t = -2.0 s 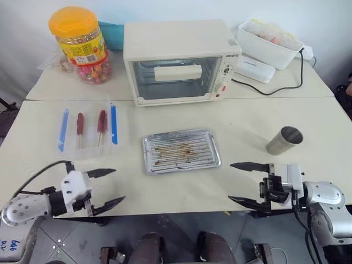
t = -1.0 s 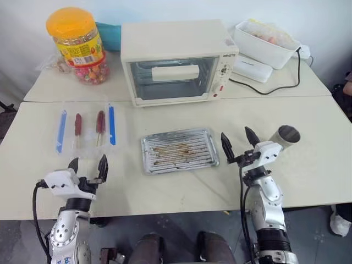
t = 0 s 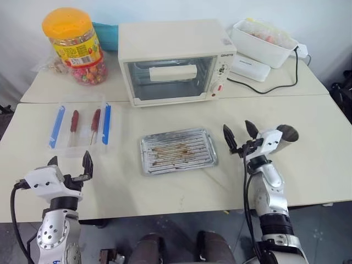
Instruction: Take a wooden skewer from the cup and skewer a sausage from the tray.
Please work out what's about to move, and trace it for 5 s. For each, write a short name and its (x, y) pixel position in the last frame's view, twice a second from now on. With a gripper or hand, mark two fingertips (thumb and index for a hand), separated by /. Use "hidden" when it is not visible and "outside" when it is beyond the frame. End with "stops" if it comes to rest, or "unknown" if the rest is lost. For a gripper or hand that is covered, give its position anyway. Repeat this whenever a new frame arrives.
red sausage: (74, 121) (74, 121) (75, 121) (76, 121) (76, 121) (75, 118) (75, 116) (74, 116) hidden hidden (253, 19)
red sausage: (95, 120) (96, 120) (96, 120) (97, 120) (97, 120) (93, 120) (92, 118) (86, 124) (71, 139) hidden (260, 25)
red sausage: (97, 121) (97, 121) (98, 121) (98, 121) (98, 121) (95, 121) (94, 119) (93, 119) hidden hidden (268, 10)
wooden skewer: (72, 131) (72, 131) (73, 131) (74, 131) (74, 131) (70, 128) (71, 126) (70, 127) hidden hidden (278, 35)
wooden skewer: (93, 131) (93, 131) (93, 131) (94, 131) (94, 131) (88, 131) (87, 129) (86, 129) hidden (123, 110) (256, 50)
wooden skewer: (96, 131) (96, 131) (96, 131) (97, 131) (97, 131) (90, 132) (90, 130) (89, 130) hidden hidden (286, 30)
white paper tissue: hidden hidden hidden hidden hidden hidden hidden (269, 111) (268, 112) (269, 100) (270, 72)
left gripper: (56, 156)/(87, 150) (69, 157)/(100, 153) (81, 158)/(109, 156) (101, 151)/(128, 155) (102, 148)/(126, 153) (92, 146)/(118, 150) (91, 139)/(118, 144) (94, 147)/(119, 151) (93, 153)/(119, 156) (92, 150)/(118, 153) (91, 147)/(116, 151)
right gripper: (224, 124)/(245, 120) (220, 130)/(241, 124) (222, 139)/(244, 133) (232, 150)/(256, 144) (227, 150)/(251, 144) (226, 147)/(250, 142) (228, 144)/(252, 139) (226, 146)/(251, 141) (226, 149)/(250, 143) (225, 146)/(248, 140) (228, 146)/(252, 141)
hand on the left: outside outside outside outside outside outside (114, 107)/(112, 112) (67, 126)/(58, 127) (63, 136)/(56, 139) (120, 110)/(112, 114) (259, 55)/(251, 64)
hand on the right: outside outside outside outside outside outside outside (249, 107)/(245, 104) (249, 108)/(245, 104) (261, 89)/(255, 86) (293, 43)/(279, 38)

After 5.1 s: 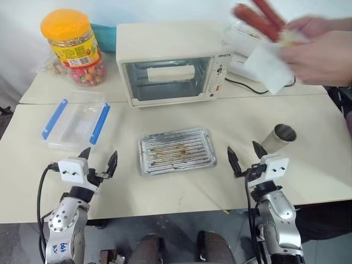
red sausage: (253, 19) hidden hidden hidden hidden hidden (173, 146) stops
red sausage: (260, 25) hidden hidden hidden hidden hidden (172, 161) stops
red sausage: (268, 10) hidden hidden hidden hidden hidden (180, 157) stops
wooden skewer: (278, 35) hidden hidden hidden hidden hidden hidden hidden (313, 100) (289, 109) (283, 121)
wooden skewer: (282, 38) hidden hidden hidden hidden hidden hidden hidden (316, 100) (291, 109) (285, 122)
wooden skewer: (286, 30) hidden hidden hidden hidden hidden hidden hidden (322, 105) (309, 120) (298, 129)
white paper tissue: (270, 66) (318, 66) (347, 86) (339, 95) (328, 60) (275, 78) (198, 120) (238, 100) (329, 92) (312, 105) (307, 107)
left gripper: (91, 147)/(116, 150) (92, 144)/(117, 147) (96, 145)/(120, 148) (99, 152)/(123, 154) (95, 151)/(120, 153) stops
right gripper: (228, 146)/(252, 141) (227, 144)/(251, 139) (227, 143)/(251, 138) (227, 146)/(250, 141) (224, 145)/(247, 140) stops
hand on the left: (287, 44)/(279, 53) outside outside outside outside outside outside outside (323, 104)/(311, 112) (303, 120)/(284, 124) (302, 133)/(286, 133)
hand on the right: (300, 34)/(284, 29) outside outside (334, 100)/(329, 89) (312, 60)/(297, 58) (259, 74)/(246, 74) (181, 114)/(178, 109) (221, 97)/(214, 96) (327, 97)/(309, 107) (294, 107)/(288, 111) (291, 111)/(285, 113)

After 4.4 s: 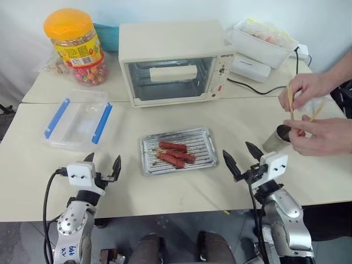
clear plastic box with blue clips: (78, 120) (78, 120) (78, 120) (78, 120) (82, 119) (96, 116) (102, 113) (98, 114) (82, 119) stops
red sausage: (173, 146) (173, 146) (173, 146) (173, 146) (175, 147) (183, 148) hidden hidden (187, 145) (191, 143) (191, 143)
red sausage: (171, 160) (171, 160) (171, 160) (171, 160) (173, 160) (179, 161) (178, 160) (172, 157) (160, 156) stops
red sausage: (181, 156) (181, 156) (181, 156) (181, 156) (183, 157) (190, 158) hidden (191, 160) (184, 158) stops
wooden skewer: (290, 106) (285, 119) (279, 131) (278, 132) (278, 133) hidden hidden hidden hidden (280, 136) (280, 136)
wooden skewer: (292, 106) (286, 120) (281, 133) (282, 132) (287, 137) (298, 147) hidden hidden hidden (284, 142) (284, 142)
wooden skewer: (311, 118) (301, 127) (290, 136) (293, 134) (296, 137) (303, 146) hidden hidden hidden (298, 138) (298, 138)
white toaster oven: (175, 63) (175, 63) (175, 63) (175, 63) (180, 63) (196, 65) (203, 65) (198, 64) (178, 63) stops
white tub with bagged food: (264, 44) (264, 44) (264, 44) (264, 44) (268, 45) (286, 51) (295, 53) (291, 50) (268, 45) stops
flat white case: (249, 68) (249, 68) (249, 68) (249, 68) (253, 69) (269, 74) (277, 77) (273, 74) (253, 69) (254, 69) hidden
white paper tissue: (313, 105) (308, 106) (303, 108) (305, 107) (307, 106) (311, 91) hidden hidden hidden (343, 78) (320, 68)
left gripper: (94, 152)/(119, 155) (94, 152)/(120, 154) (95, 151)/(120, 153) (89, 154)/(115, 155) (87, 155)/(113, 155) (90, 152)/(117, 152) (93, 152)/(119, 154) (94, 152)/(120, 153) (96, 151)/(121, 152) (99, 156)/(125, 157) (94, 155)/(120, 155)
right gripper: (223, 150)/(245, 141) (223, 149)/(246, 141) (223, 148)/(246, 140) (224, 144)/(247, 137) (225, 141)/(248, 135) (226, 143)/(249, 137) (227, 147)/(250, 141) (227, 149)/(251, 143) (228, 148)/(252, 143) (232, 150)/(256, 143) (230, 154)/(253, 146)
hand on the left: (303, 117)/(284, 122) (302, 130)/(286, 131) (301, 143)/(288, 140) (297, 140)/(284, 138) (296, 134)/(282, 134) (258, 128)/(247, 133) (176, 149)/(171, 152) (183, 149)/(177, 145) (168, 141)/(163, 139) (107, 120)/(100, 127) (109, 104)/(104, 117)
hand on the right: (294, 106)/(288, 110) (291, 110)/(285, 113) (289, 114)/(283, 116) (293, 117)/(288, 116) (300, 119)/(292, 118) (306, 99)/(300, 101) outside (350, 103)/(348, 107) outside (318, 80)/(316, 84) (297, 67)/(294, 68)

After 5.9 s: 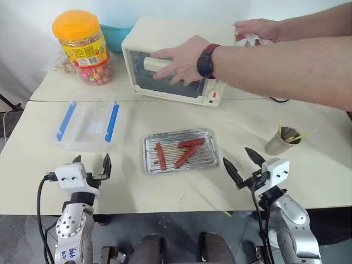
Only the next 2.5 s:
white tub with bagged food: (268, 45) (268, 44) (280, 20) (265, 49) (260, 58) (259, 58)
flat white case: hidden (252, 66) (258, 57) hidden hidden hidden
white paper tissue: (254, 41) (297, 45) (323, 24) (321, 47) hidden hidden
left gripper: (81, 155)/(107, 152) (84, 156)/(110, 152) (94, 159)/(119, 164) (101, 171)/(121, 187) (113, 166)/(130, 184) (116, 160)/(133, 178)
right gripper: (223, 157)/(245, 147) (222, 156)/(244, 145) (223, 164)/(239, 146) (219, 175)/(232, 153) (219, 177)/(229, 153) (217, 179)/(226, 153)
hand on the left: (151, 54)/(153, 77) (237, 61)/(225, 70) (271, 53)/(257, 56) (330, 114)/(322, 120) outside outside
hand on the right: (238, 33)/(234, 24) (280, 43)/(276, 34) (312, 15)/(308, 9) (305, 39)/(298, 40) outside outside

